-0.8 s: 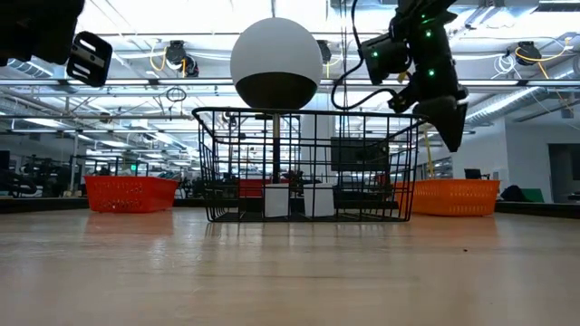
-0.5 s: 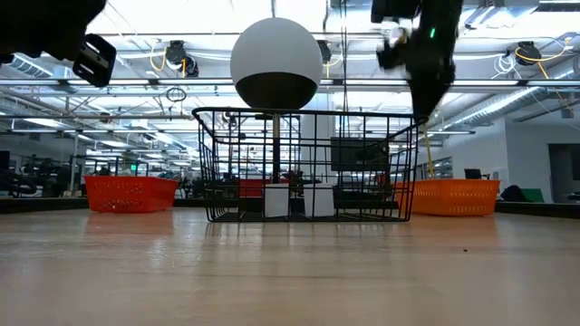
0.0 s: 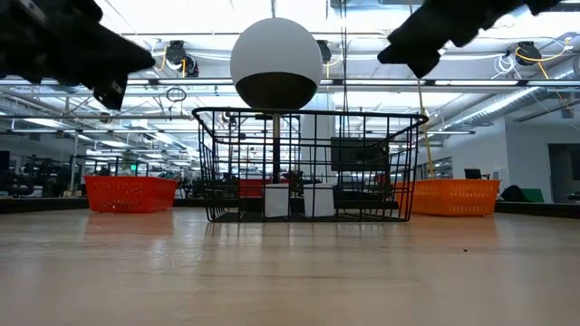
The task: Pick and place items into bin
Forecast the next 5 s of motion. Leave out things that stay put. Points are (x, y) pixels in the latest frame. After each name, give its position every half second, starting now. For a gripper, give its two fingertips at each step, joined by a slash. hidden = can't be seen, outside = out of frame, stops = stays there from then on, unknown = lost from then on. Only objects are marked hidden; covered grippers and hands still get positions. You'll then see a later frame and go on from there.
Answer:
robot's left gripper: (154, 56)/(150, 51) (174, 84)/(172, 80) (178, 95)/(176, 92) (166, 84)/(164, 80) (146, 72)/(142, 68) (141, 82)/(138, 79) (141, 99)/(138, 96) stops
robot's right gripper: (386, 36)/(378, 52) (424, 46)/(407, 62) (464, 72)/(443, 84) (492, 58)/(469, 71) (493, 64)/(473, 74) (467, 83)/(455, 90) (462, 89)/(452, 96) stops

